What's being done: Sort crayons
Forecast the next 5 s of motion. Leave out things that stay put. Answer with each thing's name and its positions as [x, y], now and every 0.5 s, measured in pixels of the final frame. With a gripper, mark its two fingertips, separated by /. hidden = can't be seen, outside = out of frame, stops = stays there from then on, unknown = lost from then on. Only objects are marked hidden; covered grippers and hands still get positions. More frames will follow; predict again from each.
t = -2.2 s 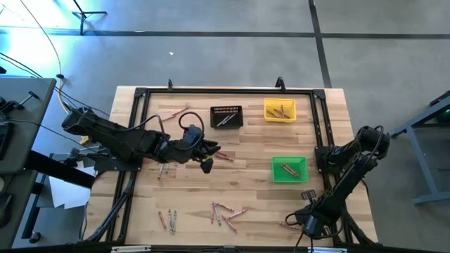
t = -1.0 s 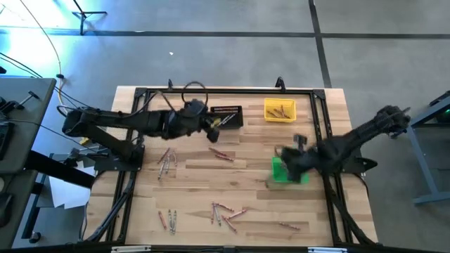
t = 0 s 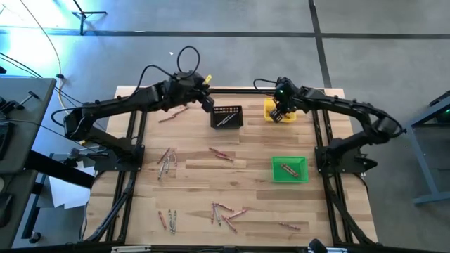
brown crayon: [180, 112] [180, 112] [180, 112] [180, 112] [180, 112] [180, 112] [180, 112] [189, 104] [208, 91] [246, 75] [258, 73]
robot's left gripper: [210, 86]/[213, 89] [210, 86]/[213, 89] [187, 98]/[190, 101] [182, 105]/[185, 109] [176, 109]/[180, 113] [179, 108]/[183, 112] [179, 113]/[181, 114] [183, 106]/[183, 106] [206, 92]/[206, 92] [248, 71]/[248, 71] [258, 73]/[258, 73]
robot's right gripper: [278, 108]/[279, 107] [279, 107]/[281, 106] [271, 107]/[272, 106] [267, 115]/[268, 114] [267, 117]/[269, 114] [269, 112]/[272, 110] [269, 112]/[272, 110] [269, 112]/[272, 110] [274, 106]/[277, 104] [266, 92]/[269, 91] [265, 84]/[268, 82]

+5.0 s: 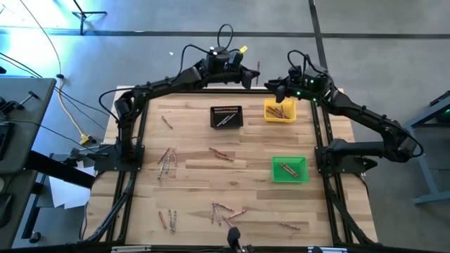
brown crayon: [258, 73] [262, 77] [263, 80] [264, 80] [264, 79] [276, 87] [283, 100] [283, 106] [283, 106] stops
robot's left gripper: [258, 73]/[258, 73] [262, 78]/[262, 78] [264, 80]/[264, 80] [264, 80]/[264, 80] [264, 80]/[264, 80] [262, 77]/[265, 80] [260, 83]/[263, 85] [258, 83]/[261, 85] [195, 104]/[198, 107] [177, 121]/[181, 122] [167, 123]/[172, 122]
robot's right gripper: [265, 84]/[268, 82] [261, 86]/[265, 84] [260, 88]/[263, 85] [261, 87]/[262, 86] [262, 86]/[262, 86] [270, 86]/[270, 86] [286, 107]/[286, 107] [283, 108]/[285, 107] [282, 109]/[284, 107] [281, 107]/[283, 106] [278, 101]/[280, 100]

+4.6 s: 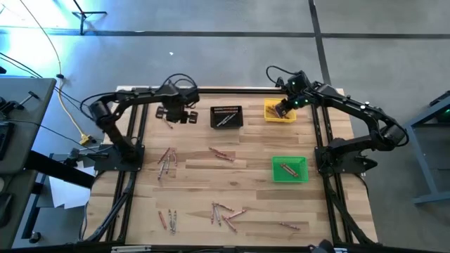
brown crayon: [167, 122] [167, 122] [167, 122] [167, 122] [170, 118] [172, 114] [191, 89] [224, 73] [248, 68] [254, 65] [254, 64]
robot's left gripper: [176, 122]/[180, 123] [170, 122]/[174, 121] [165, 121]/[169, 120] [163, 119]/[167, 117] [165, 124]/[168, 122] [170, 119]/[170, 119] [197, 81]/[197, 81] [224, 72]/[224, 72] [253, 66]/[253, 66] [255, 63]/[255, 63] [255, 62]/[255, 62]
robot's right gripper: [280, 106]/[283, 105] [278, 100]/[281, 98] [280, 98]/[283, 96] [279, 96]/[282, 94] [279, 97]/[281, 95] [277, 89]/[280, 87] [277, 84]/[280, 82] [268, 94]/[270, 92] [264, 82]/[266, 80] [258, 72]/[261, 69] [252, 72]/[255, 70]

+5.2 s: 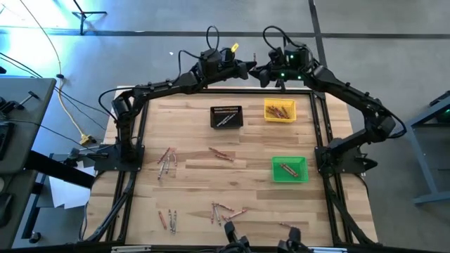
brown crayon: [255, 65] [255, 65] [259, 62] [270, 83] [281, 105] [281, 107] [280, 109] [279, 111] hidden hidden [279, 112]
reddish-brown crayon: [164, 155] [164, 155] [164, 155] [164, 155] [164, 155] [164, 155] [164, 155] [164, 155] [164, 155] [170, 148] [197, 107]
robot's left gripper: [256, 63]/[256, 63] [256, 64]/[256, 64] [255, 65]/[256, 66] [251, 81]/[253, 82] [238, 91]/[240, 92] [186, 108]/[189, 110] [164, 142]/[167, 144] [161, 155]/[164, 157] [162, 157]/[165, 158] [164, 154]/[164, 154] [197, 108]/[197, 108]
robot's right gripper: [250, 72]/[253, 70] [252, 70]/[252, 70] [258, 66]/[259, 66] [285, 98]/[286, 98] [283, 111]/[283, 111] [280, 112]/[283, 111] [276, 110]/[279, 108] [271, 113]/[274, 112] [265, 122]/[268, 120] [260, 113]/[262, 112] [257, 84]/[259, 81]

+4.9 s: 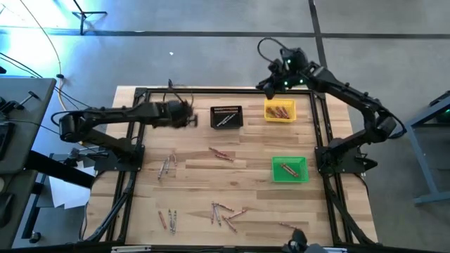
reddish-brown crayon: [191, 118] [217, 72] [234, 66] [238, 72] [239, 75] [242, 74] [269, 84] [280, 101] [280, 109] [280, 112] [280, 112]
robot's left gripper: [185, 121]/[185, 121] [219, 71]/[219, 71] [236, 68]/[236, 68] [240, 75]/[240, 75] [241, 79]/[241, 79] [239, 77]/[240, 78] [236, 85]/[239, 88] [237, 87]/[239, 89] [229, 88]/[232, 89] [176, 134]/[179, 136] [168, 163]/[172, 165]
robot's right gripper: [256, 87]/[259, 85] [249, 71]/[250, 68] [242, 80]/[244, 77] [237, 84]/[239, 80] [235, 85]/[236, 84] [237, 81]/[238, 81] [268, 89]/[269, 89] [280, 108]/[280, 108] [278, 110]/[281, 108] [271, 99]/[274, 97] [268, 102]/[271, 99]

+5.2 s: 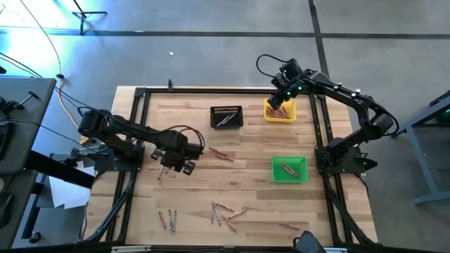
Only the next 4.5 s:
gray crayon: [167, 164] [167, 164] [167, 164] [167, 164] [167, 164] [168, 164] [182, 146] [203, 117] [219, 107] [226, 113]
robot's left gripper: [171, 168]/[175, 170] [169, 165]/[173, 166] [169, 165]/[173, 166] [168, 162]/[172, 163] [165, 164]/[169, 165] [167, 167]/[168, 167] [173, 153]/[173, 153] [203, 117]/[203, 117] [219, 105]/[219, 105] [224, 106]/[226, 107]

